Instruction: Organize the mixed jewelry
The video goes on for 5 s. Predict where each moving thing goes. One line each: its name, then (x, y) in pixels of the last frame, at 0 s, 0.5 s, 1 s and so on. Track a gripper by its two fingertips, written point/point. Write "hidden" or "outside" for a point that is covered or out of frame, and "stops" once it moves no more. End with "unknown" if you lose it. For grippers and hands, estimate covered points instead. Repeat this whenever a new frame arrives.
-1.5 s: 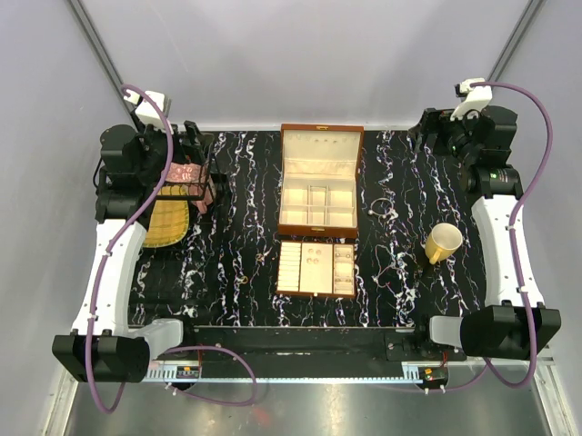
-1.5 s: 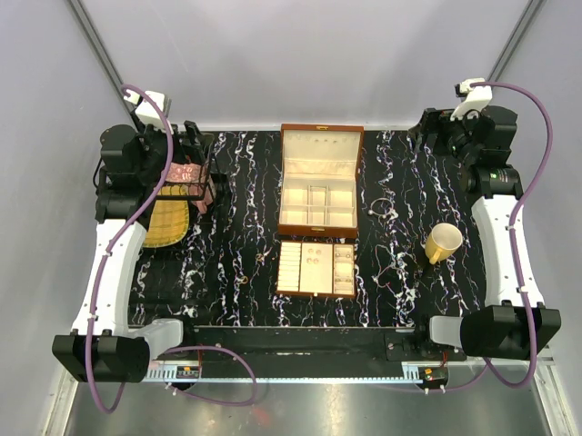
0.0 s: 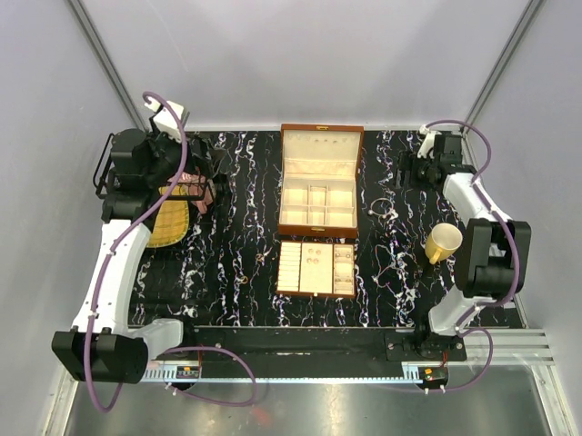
silver bangle bracelet: (381, 207) (381, 207) (381, 207) (381, 207) (380, 209) (376, 170) (350, 180) (343, 183) (342, 184) (343, 188) (345, 190)
robot's left gripper: (195, 137)/(225, 149) (206, 141)/(235, 155) (206, 142)/(235, 156) (208, 147)/(236, 161) (208, 148)/(236, 163) (207, 146)/(235, 160) (205, 144)/(234, 157) (206, 148)/(234, 161) stops
robot's right gripper: (394, 183)/(417, 185) (391, 197)/(410, 199) (385, 203)/(400, 204) (387, 205)/(392, 205) (389, 207)/(389, 207) (387, 165)/(387, 165) (357, 178)/(357, 178) (352, 177)/(352, 177) (350, 177)/(350, 177) (351, 181)/(351, 181) (352, 185)/(352, 185)

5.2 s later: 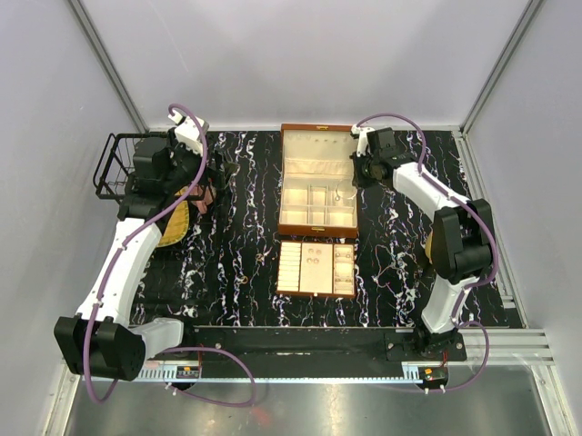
silver bangle bracelet: (346, 189) (346, 189) (345, 190) (341, 193) (341, 195) stops
robot's left gripper: (207, 151)/(235, 164) (207, 151)/(235, 164) (207, 153)/(235, 166) (207, 153)/(235, 166) (207, 153)/(235, 166) (207, 153)/(235, 166) (207, 153)/(235, 166) (218, 162)/(243, 178) (229, 163)/(253, 183) stops
robot's right gripper: (354, 183)/(354, 183) (355, 178)/(355, 178) (352, 185)/(352, 185) (349, 187)/(349, 187) (350, 187)/(350, 187) (347, 191)/(350, 190) (346, 187)/(354, 184) (369, 208)/(373, 205) (373, 243)/(378, 239) (375, 260)/(379, 255) (375, 265)/(379, 259)

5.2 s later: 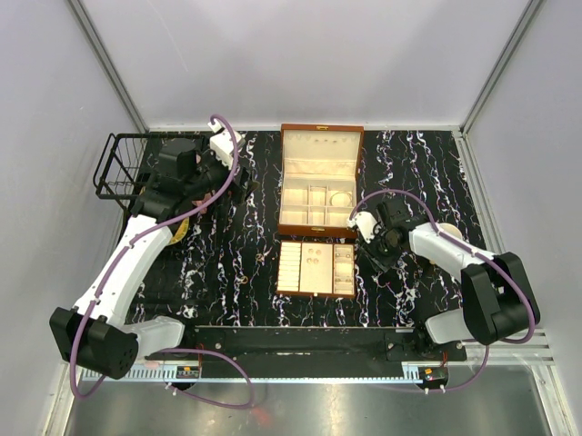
robot's right gripper: (376, 268)/(381, 262) (375, 274)/(380, 267) (374, 273)/(379, 266) (377, 266)/(378, 265) (377, 265)/(377, 265) (375, 253)/(375, 252) (377, 271)/(383, 262) (375, 280)/(381, 270) stops

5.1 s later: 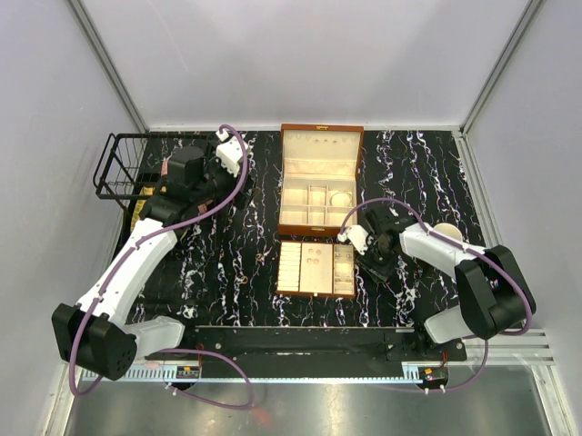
thin silver chain necklace: hidden hidden (377, 258) (361, 235) (347, 202) (338, 193) (336, 191) stops
robot's left gripper: (235, 168)/(259, 189) (235, 168)/(259, 189) (237, 169)/(261, 190) (259, 171)/(279, 191) (295, 176)/(312, 198) (308, 178)/(327, 199) (320, 181)/(332, 195) (329, 190)/(335, 201) (331, 195)/(334, 200) stops
robot's right gripper: (376, 280)/(379, 274) (378, 277)/(378, 277) (371, 252)/(371, 252) (365, 224)/(365, 224) (347, 192)/(347, 192) (338, 178)/(338, 178) stops

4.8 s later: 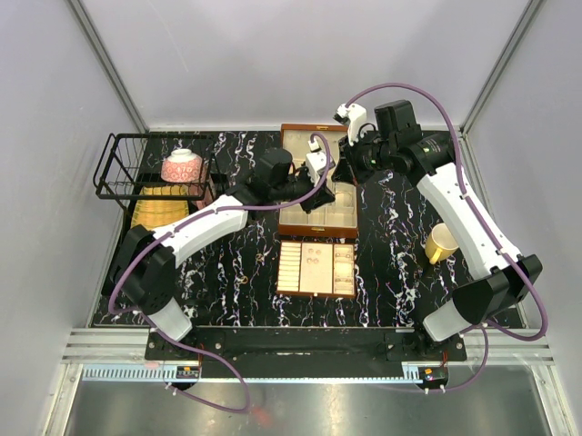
thin silver chain necklace: (335, 190) (335, 190) (334, 191) (332, 190) (328, 181) (324, 166) (322, 152) stops
robot's left gripper: (334, 198)/(335, 198) (335, 198)/(335, 198) (333, 197)/(333, 197) (325, 193)/(325, 193) (320, 182)/(320, 182) (315, 164)/(315, 164) (310, 147)/(310, 147) (310, 142)/(310, 142) stops
robot's right gripper: (333, 177)/(333, 177) (333, 178)/(333, 178) (335, 178)/(335, 178) (337, 178)/(337, 178) (337, 177)/(337, 177) (334, 167)/(334, 167) (332, 147)/(332, 147) (334, 142)/(334, 142) (336, 136)/(336, 136) stops

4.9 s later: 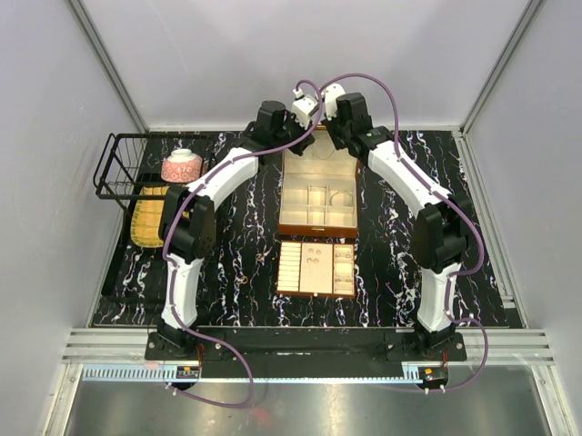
robot's left gripper: (312, 139)/(312, 139) (312, 140)/(312, 140) (312, 140)/(312, 140) (310, 141)/(310, 141) (307, 142)/(310, 144) (303, 140)/(311, 146) (293, 141)/(304, 150) (276, 157)/(293, 172) (248, 170)/(267, 187) (242, 214)/(255, 234) (248, 239)/(256, 260)
robot's right gripper: (337, 135)/(337, 135) (339, 136)/(339, 136) (338, 137)/(338, 137) (340, 139)/(341, 138) (342, 144)/(344, 143) (342, 157)/(344, 156) (349, 159)/(352, 157) (353, 174)/(363, 168) (357, 191)/(369, 183) (353, 202)/(364, 193) (353, 210)/(367, 199)

